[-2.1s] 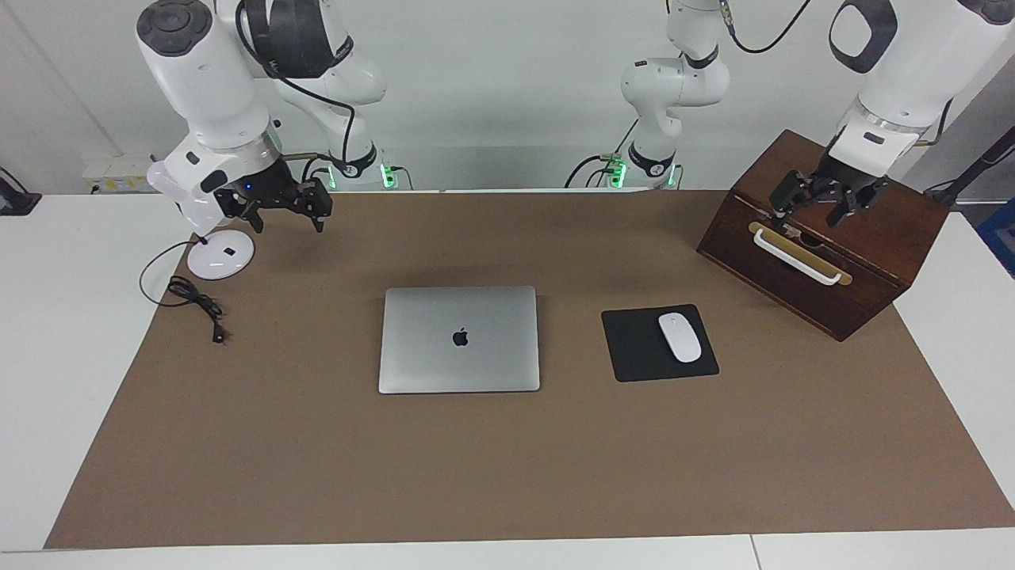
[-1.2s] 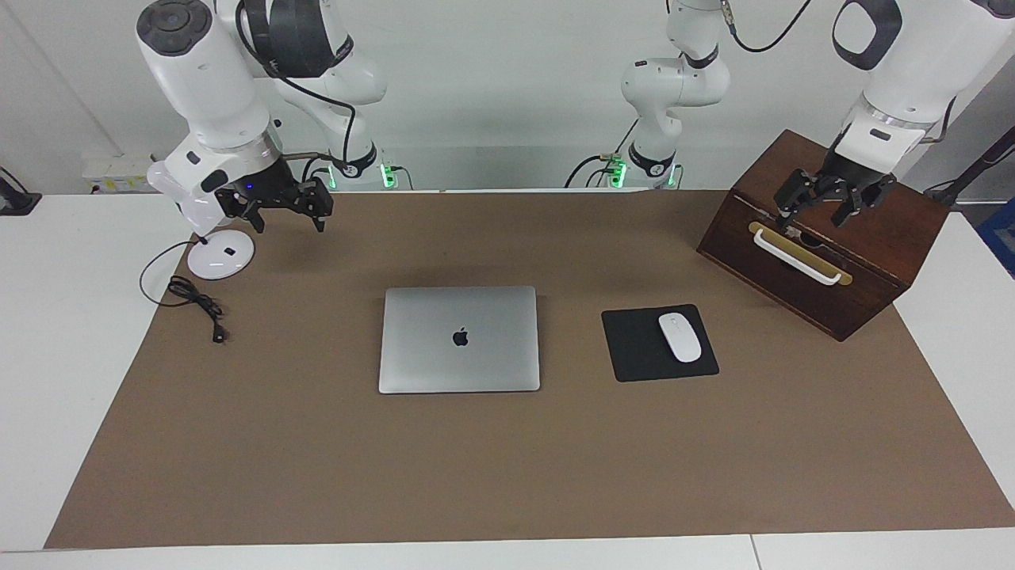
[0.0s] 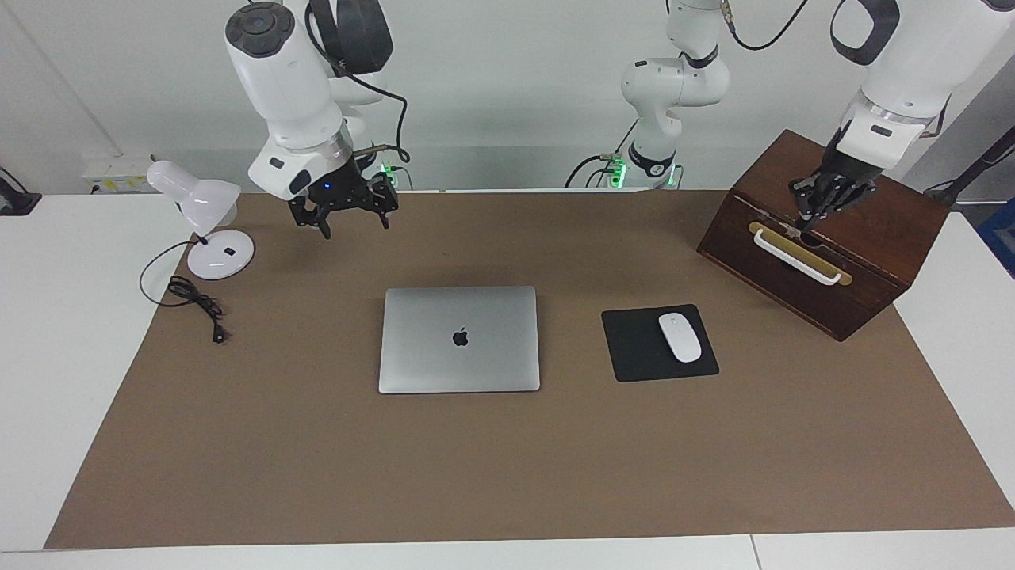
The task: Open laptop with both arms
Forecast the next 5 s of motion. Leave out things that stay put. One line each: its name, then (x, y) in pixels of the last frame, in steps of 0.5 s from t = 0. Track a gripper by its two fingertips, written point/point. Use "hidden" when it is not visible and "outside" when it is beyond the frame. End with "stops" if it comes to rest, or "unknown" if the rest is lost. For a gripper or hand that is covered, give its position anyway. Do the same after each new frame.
robot's left gripper: (804, 225)/(804, 225) (769, 249)/(769, 249) (690, 267)/(690, 267) (641, 252)/(642, 252) (604, 260)/(604, 260) (564, 277)/(565, 277) (538, 271)/(538, 271) (528, 285)/(529, 286) (525, 292)/(525, 292) (524, 297)/(524, 298) (523, 303)/(523, 303)
robot's right gripper: (331, 234)/(384, 225) (376, 251)/(424, 239) (404, 267)/(447, 253) (420, 280)/(455, 263) (421, 291)/(450, 274) (422, 292)/(450, 275) stops

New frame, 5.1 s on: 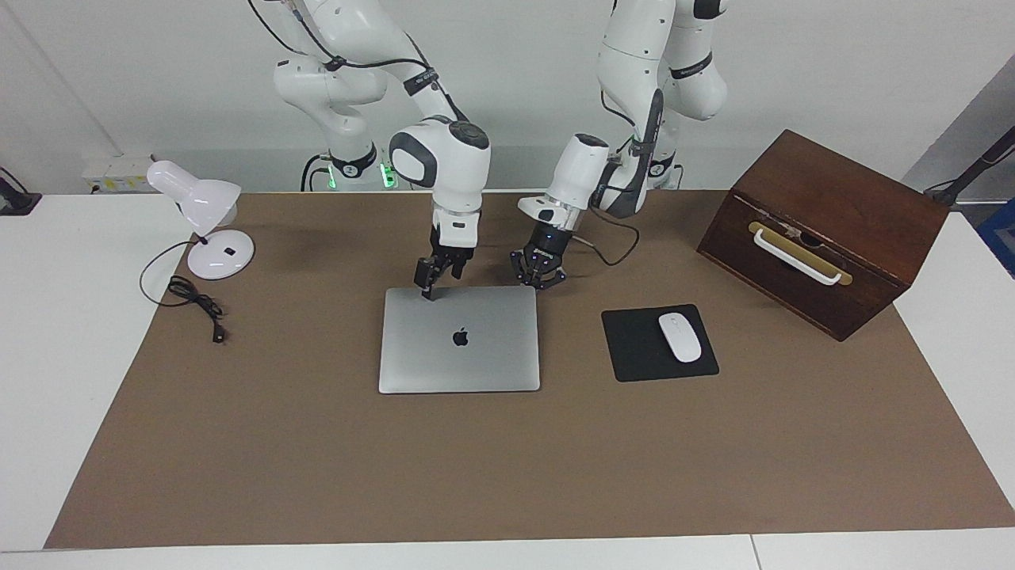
robot's right gripper: (428, 297)/(455, 279) (428, 297)/(456, 279) (429, 300)/(456, 282) (430, 309)/(456, 290) (433, 313)/(460, 294) (432, 316)/(460, 297) (422, 323)/(455, 306) (403, 330)/(440, 311) (386, 341)/(428, 320) (372, 360)/(419, 337) (366, 374)/(414, 351)

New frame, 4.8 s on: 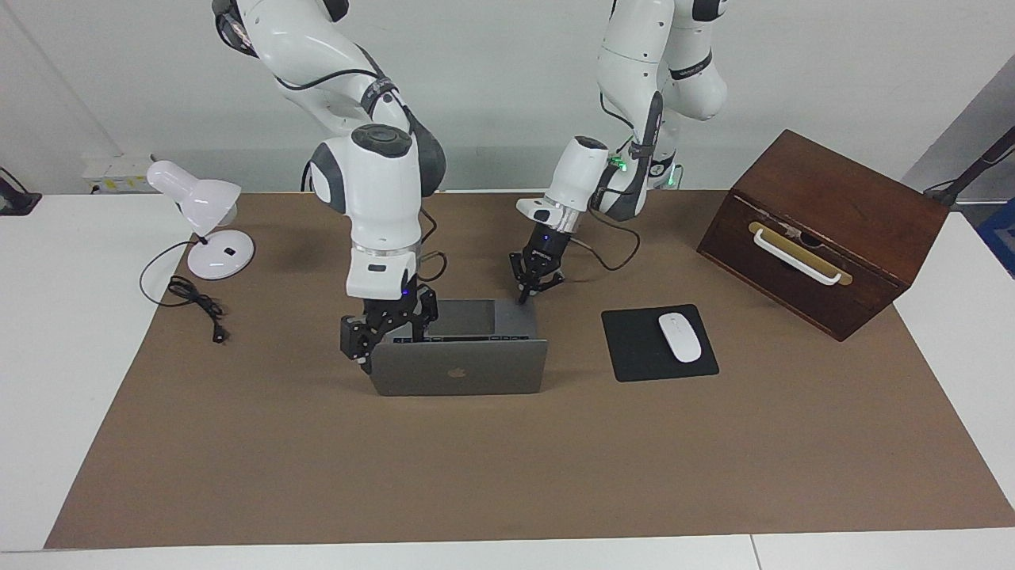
robot's left gripper: (522, 304)/(522, 304) (522, 304)/(522, 304) (522, 304)/(522, 304) (530, 311)/(531, 311) (541, 306)/(541, 306) (566, 286)/(566, 286) (601, 260)/(631, 268) (655, 240)/(702, 247) (723, 225)/(770, 224) (757, 198)/(804, 195) (793, 193)/(840, 185)
robot's right gripper: (368, 368)/(415, 345) (370, 368)/(418, 345) (367, 331)/(417, 308) (331, 275)/(385, 259) (276, 238)/(333, 231) (271, 224)/(327, 223) (267, 212)/(321, 213) (266, 210)/(321, 210) (265, 224)/(319, 223) stops

